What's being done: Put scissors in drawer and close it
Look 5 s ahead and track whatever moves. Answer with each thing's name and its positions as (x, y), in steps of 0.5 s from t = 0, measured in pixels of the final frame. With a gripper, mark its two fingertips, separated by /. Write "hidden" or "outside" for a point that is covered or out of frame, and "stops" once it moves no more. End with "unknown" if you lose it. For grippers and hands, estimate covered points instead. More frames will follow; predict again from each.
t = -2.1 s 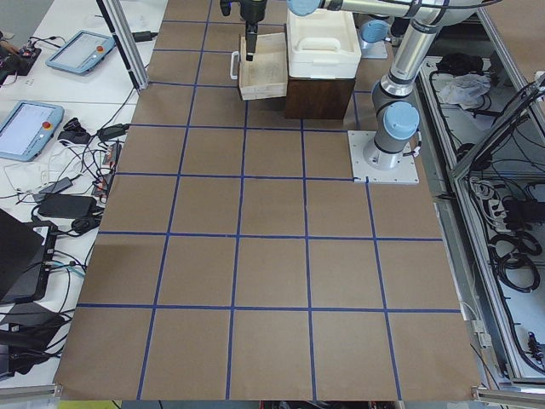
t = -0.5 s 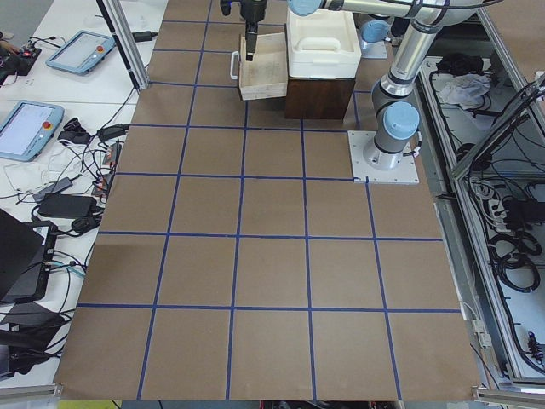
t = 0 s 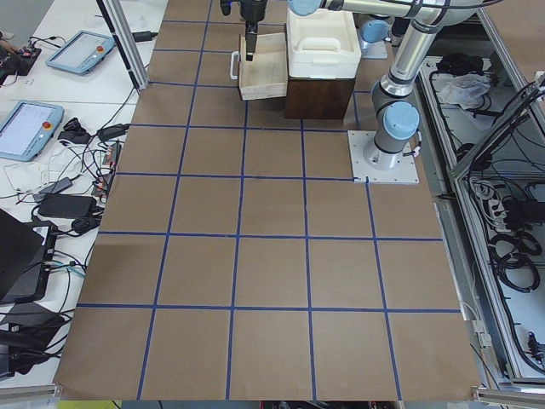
robot's right gripper: outside outside outside outside outside outside outside outside (247, 3)/(231, 5) (245, 7)/(229, 10) (247, 7)/(232, 10)

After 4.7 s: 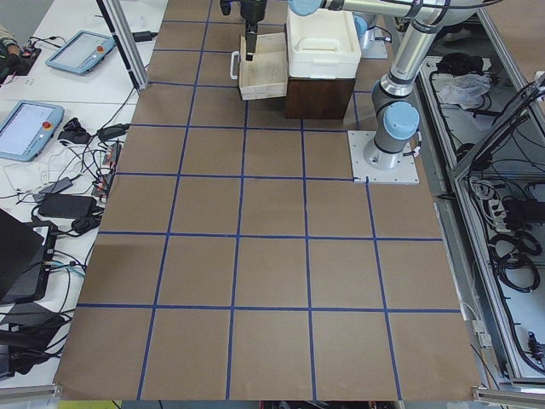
orange-handled scissors: hidden hidden hidden hidden hidden hidden hidden (238, 14) (250, 31) (260, 49) (262, 62)
robot's right gripper: (245, 7)/(230, 10) (248, 7)/(233, 10) (250, 9)/(235, 12) (247, 9)/(236, 11) (243, 9)/(238, 10) (240, 0)/(236, 1) outside (246, 6)/(240, 6) (254, 26)/(248, 26) (266, 46)/(260, 45) (270, 61)/(264, 61)

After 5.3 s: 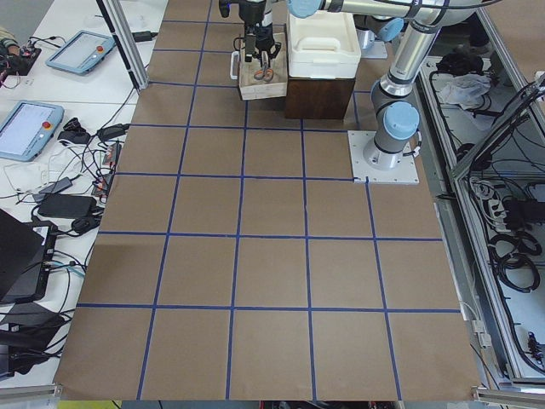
orange-handled scissors: (264, 71) (263, 73) (263, 73) (263, 73) (263, 73) (263, 73) (263, 73) (263, 73) (265, 73) (270, 73) (276, 72)
wooden drawer with white handle: (262, 66) (262, 66) (262, 66) (262, 66) (262, 66) (262, 66) (262, 66) (262, 66) (264, 66) (270, 66) (276, 65)
robot's left gripper: (248, 63)/(247, 45) (246, 69)/(245, 52) (237, 78)/(238, 61) (226, 86)/(227, 70) (213, 81)/(214, 65) (207, 71)/(206, 56) (212, 76)/(210, 62) (218, 81)/(219, 67) (227, 82)/(228, 69) (232, 76)/(233, 63) (239, 72)/(240, 59)
robot's right gripper: (269, 67)/(263, 67) (271, 58)/(256, 56) (264, 35)/(252, 24) (255, 8)/outside outside outside outside outside stops

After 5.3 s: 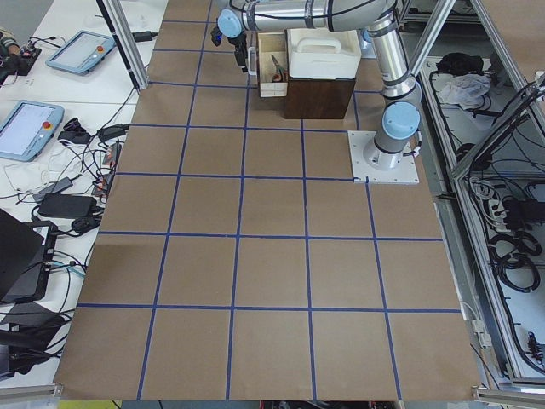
wooden drawer with white handle: (280, 65) (291, 64) (299, 64) (307, 64) stops
robot's left gripper: (245, 72)/(246, 59) (256, 74)/(258, 62) (269, 78)/(270, 66) (275, 75)/(276, 63) (257, 70)/(259, 57) (242, 52)/(245, 39) (247, 37)/(249, 23) (253, 39)/(253, 24) (266, 51)/(265, 35) (253, 55)/(253, 39) (247, 51)/(247, 35)

